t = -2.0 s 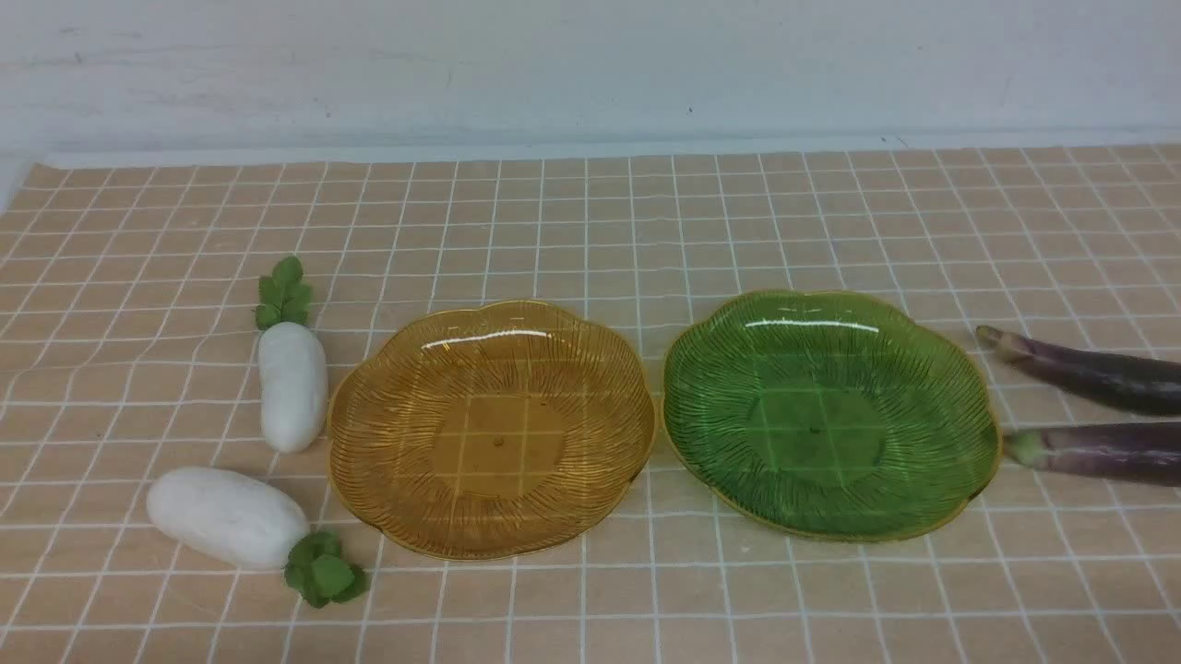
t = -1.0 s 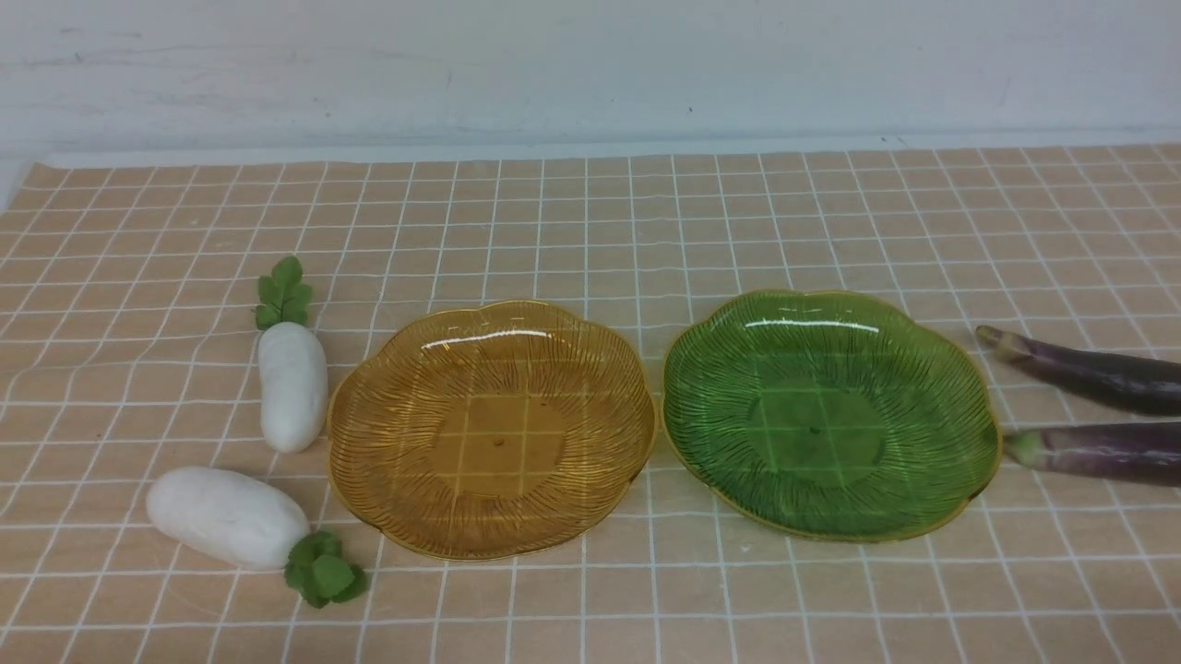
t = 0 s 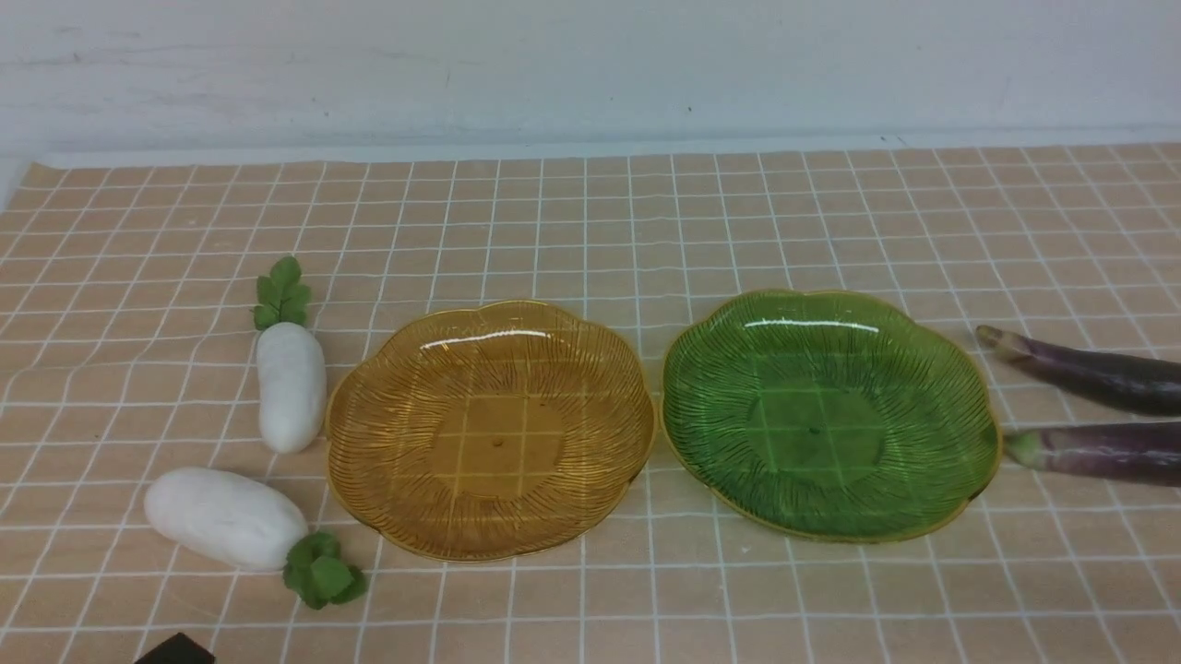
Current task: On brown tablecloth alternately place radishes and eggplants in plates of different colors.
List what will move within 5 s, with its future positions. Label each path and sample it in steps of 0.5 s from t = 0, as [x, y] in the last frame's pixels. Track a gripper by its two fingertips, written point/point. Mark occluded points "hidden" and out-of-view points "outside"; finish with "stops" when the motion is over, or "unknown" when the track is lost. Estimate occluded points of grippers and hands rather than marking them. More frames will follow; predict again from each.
purple eggplant with green stem: [1113, 452] [1113, 452] [1113, 452] [1113, 452] [1125, 448] [1148, 463] [1171, 380] [908, 374] [825, 392] [809, 406] [813, 406]
robot's left gripper: [188, 655]/[188, 655] outside outside outside outside outside outside outside outside outside outside
robot's right gripper: outside outside [1162, 375]/[1169, 378] [1100, 431]/[1169, 485] [1121, 436]/outside [1167, 467]/outside outside [834, 363]/[880, 359] [944, 325]/[972, 319] [1152, 350]/outside [1109, 360]/[1165, 420]

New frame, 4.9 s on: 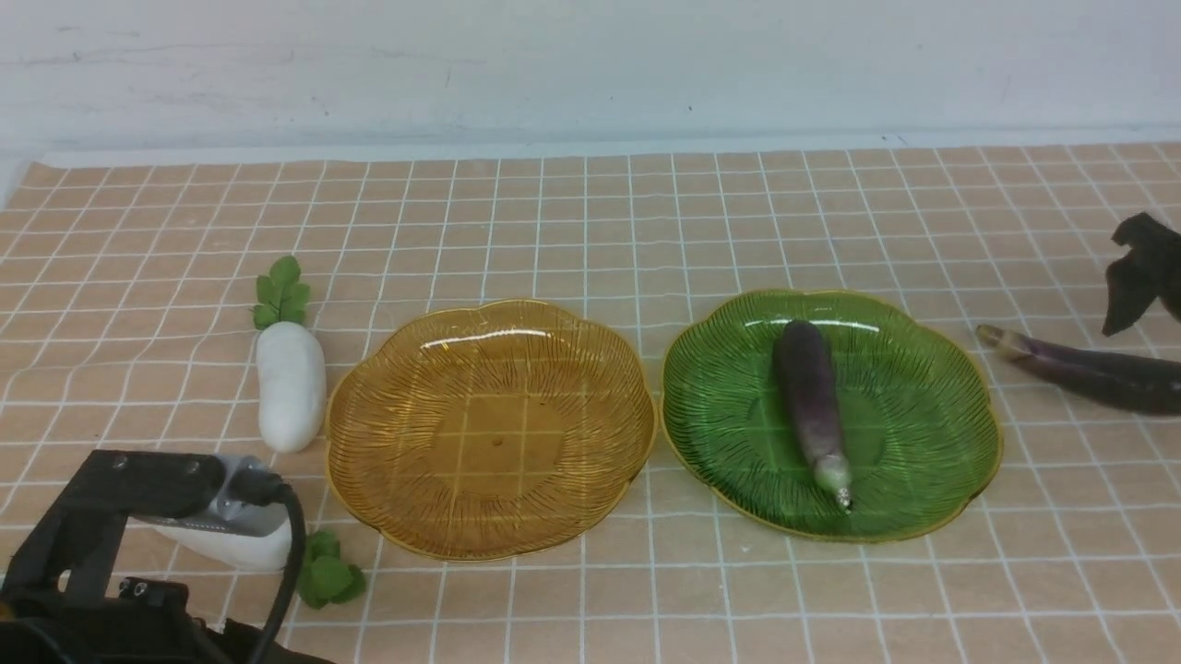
dark purple eggplant: [1098, 374] [1091, 369] [1028, 333] [964, 328] [907, 422] stops
white radish with bunched leaves: [249, 529] [249, 529] [249, 529] [249, 529] [249, 529] [249, 529] [244, 534] [221, 557] [373, 426] [469, 443] [463, 444]
robot's left gripper: outside outside outside [287, 618]/[323, 612] [65, 529]/[150, 503] [97, 555]/[172, 510] [178, 544]/[257, 474] [206, 558]/[260, 515] [369, 415]/[426, 402] [425, 320]/[516, 312] [250, 379]/[335, 357]
robot's right gripper: [1112, 356]/[1170, 417] [1115, 360]/[1173, 417] [1130, 289]/[1179, 317] [867, 315]/[915, 304] [836, 363]/[916, 327] [791, 270]/[810, 269] [814, 268]/[815, 268] [819, 268]/[820, 268] [865, 190]/[867, 189] [923, 112]/[925, 111] [889, 164]/[891, 164]

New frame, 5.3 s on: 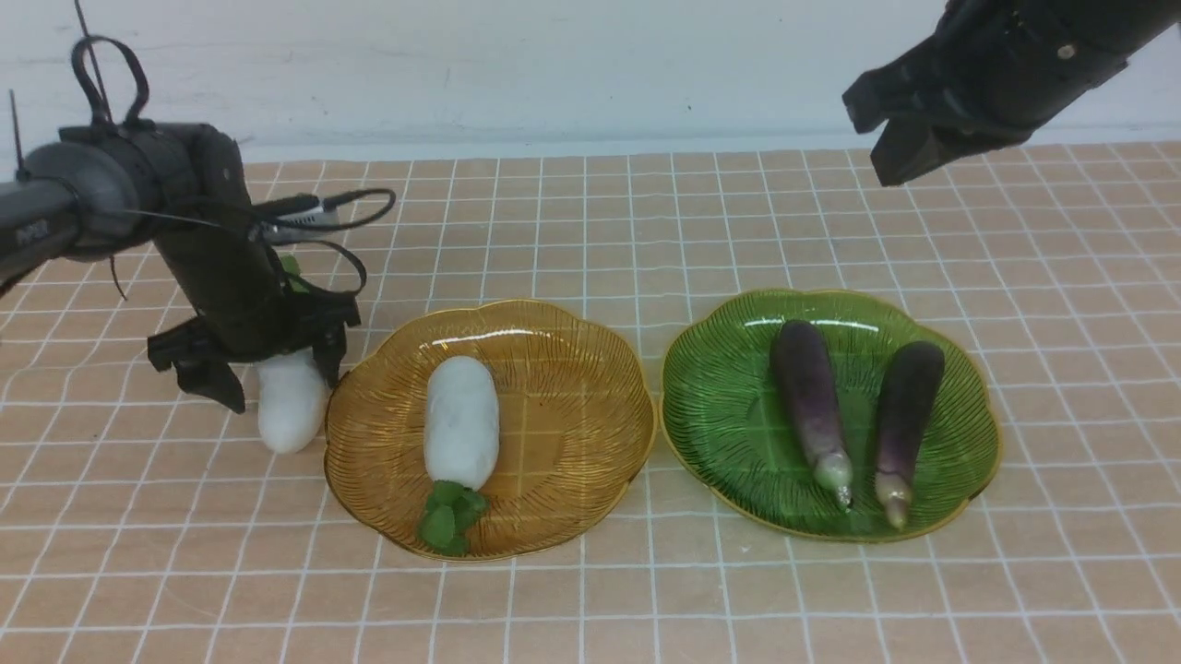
white radish with flat leaves: [290, 365] [284, 247] [499, 316] [559, 379] [548, 394] [531, 398] stops
robot's left gripper: [270, 383]/[320, 373] [501, 327]/[549, 326] [548, 364]/[621, 374] [513, 311]/[513, 311] [513, 311]/[513, 311] [492, 298]/[492, 298] [310, 276]/[310, 276] [59, 556]/[59, 556] outside outside [105, 592]/[105, 592]
robot's right gripper: [877, 190]/[878, 189] [1064, 12]/[1066, 12] outside outside outside outside outside outside outside stops

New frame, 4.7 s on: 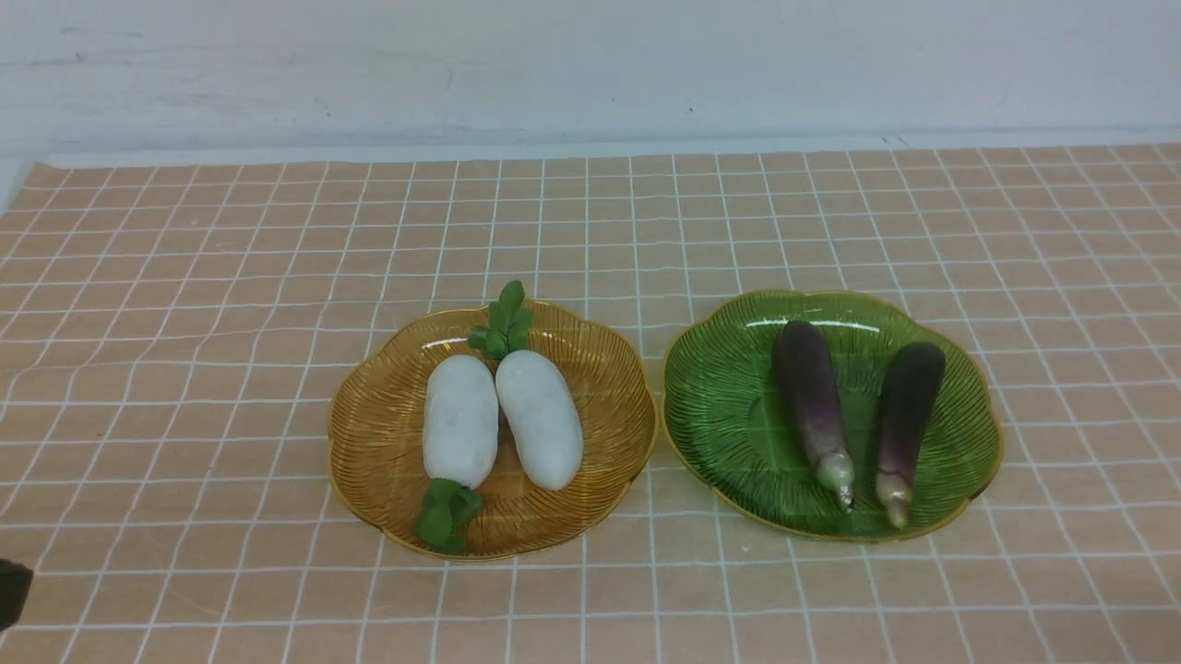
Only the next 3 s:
robot's left gripper: [0, 549]/[0, 549] [155, 640]/[155, 640] outside outside stops

